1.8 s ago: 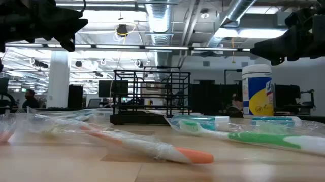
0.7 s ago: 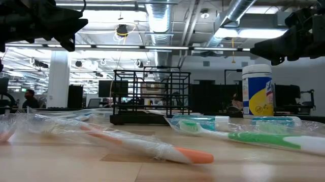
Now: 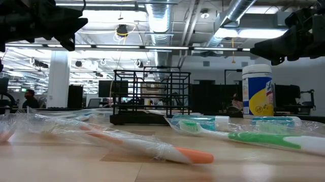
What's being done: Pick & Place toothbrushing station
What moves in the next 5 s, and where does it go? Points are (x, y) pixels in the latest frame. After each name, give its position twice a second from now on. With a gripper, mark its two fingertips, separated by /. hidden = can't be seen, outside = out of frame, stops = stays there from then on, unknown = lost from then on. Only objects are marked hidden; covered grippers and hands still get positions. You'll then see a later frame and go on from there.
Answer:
robot's left gripper: (88, 21)/(83, 15) (89, 21)/(84, 15) (91, 24)/(88, 18) (92, 22)/(90, 16) (94, 25)/(92, 19) outside outside (129, 21)/(129, 15) (128, 35)/(128, 30) (128, 39)/(128, 35) (128, 39)/(128, 35)
robot's right gripper: (253, 48)/(249, 52) (253, 48)/(249, 52) (253, 48)/(249, 52) (253, 40)/(249, 45) (255, 15)/(251, 25) outside/(243, 8) outside (237, 28)/(237, 34) (288, 65)/(281, 72) (312, 102)/(299, 107) (275, 98)/(266, 104)

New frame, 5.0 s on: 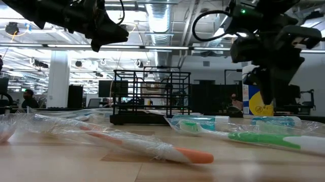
small teal mouthwash bottle: (276, 123) (279, 122) (280, 121) (246, 88) (209, 54) (163, 18) (152, 4) (146, 4) (141, 4) (139, 5) (137, 7)
robot's left gripper: (128, 39)/(128, 35) (127, 43)/(128, 39) (127, 43)/(128, 39) (127, 42)/(128, 39) (129, 37)/(130, 33) (131, 27)/(131, 22) (130, 19)/(131, 14) (130, 10)/(130, 3) (130, 5)/outside (130, 1)/outside (134, 7)/(134, 1)
robot's right gripper: (275, 98)/(266, 104) (299, 126)/(287, 129) (290, 126)/(286, 128) (272, 117)/(269, 120) (215, 50)/(214, 55) (163, 24)/(164, 28) outside/(150, 1) outside (142, 6)/(143, 11) (138, 13)/(140, 18) (137, 9)/(138, 14)

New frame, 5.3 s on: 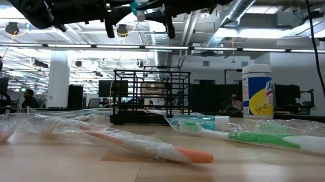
small teal mouthwash bottle: (136, 8) (136, 6) (137, 4) (137, 2) hidden hidden (140, 3) (142, 2) (144, 2) stops
robot's left gripper: (136, 10)/(136, 4) (136, 8)/(136, 6) (136, 10)/(136, 9) (133, 1)/(133, 0) outside (131, 12)/(131, 12) (142, 8)/(143, 8) stops
robot's right gripper: (137, 8)/(138, 13) (136, 5)/(138, 10) outside/(144, 6) outside/(153, 0) outside outside outside outside outside outside outside

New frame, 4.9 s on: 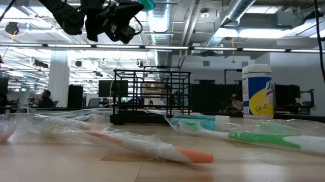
small teal mouthwash bottle: (145, 1) (145, 1) (146, 1) (147, 0) (148, 0) hidden hidden (169, 15) (160, 22) (156, 20) (155, 19)
robot's left gripper: (143, 5)/(143, 5) (142, 4)/(143, 3) (142, 5)/(142, 4) (142, 4)/(142, 4) (146, 17)/(145, 16) (143, 29)/(143, 26) (146, 27)/(146, 26) (153, 27)/(153, 26) (155, 22)/(153, 14) (158, 16)/(154, 2) (158, 10)/outside
robot's right gripper: outside outside (130, 3)/(130, 4) outside outside outside outside (154, 16)/(156, 20) (148, 19)/(150, 24) (146, 17)/(148, 21) (146, 17)/(147, 21)

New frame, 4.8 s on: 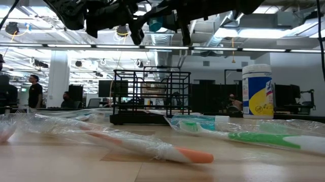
small teal mouthwash bottle: (155, 19) (154, 18) (155, 24) (156, 29) (155, 39) (152, 52) (160, 55) (162, 71) (163, 83) (162, 86) (162, 85)
robot's left gripper: (158, 10)/outside (158, 9)/(155, 0) (158, 13)/(156, 7) (157, 25)/(155, 20) (159, 31)/(158, 27) (156, 38)/(155, 35) (164, 42)/(163, 38) (167, 61)/(167, 58) (167, 67)/(166, 65) (166, 70)/(165, 66) (166, 70)/(165, 66)
robot's right gripper: (146, 18)/(148, 22) (146, 17)/(147, 21) (145, 13)/(149, 28) (174, 3)/(180, 24) outside/(195, 15) outside/(195, 14) outside/(195, 14) outside/(195, 14) outside/(194, 13) outside/(193, 10) outside/(192, 9)

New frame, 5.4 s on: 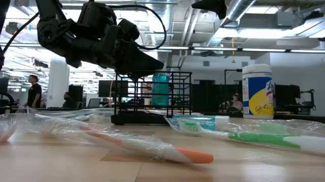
small teal mouthwash bottle: (160, 85) (160, 85) (160, 85) (158, 97) stops
robot's left gripper: (163, 71)/(162, 67) (163, 70)/(162, 67) (163, 70)/(162, 66) (164, 69)/(163, 64) (163, 9)/outside (134, 16)/(134, 7) (119, 13)/(118, 3) (118, 20)/(116, 9) (123, 20)/(121, 11) stops
robot's right gripper: outside/(191, 6) outside outside/(192, 1) outside/(192, 2) outside outside outside (239, 25)/(238, 50) (212, 78)/(217, 97) (193, 92)/(202, 110) (201, 109)/(210, 122)

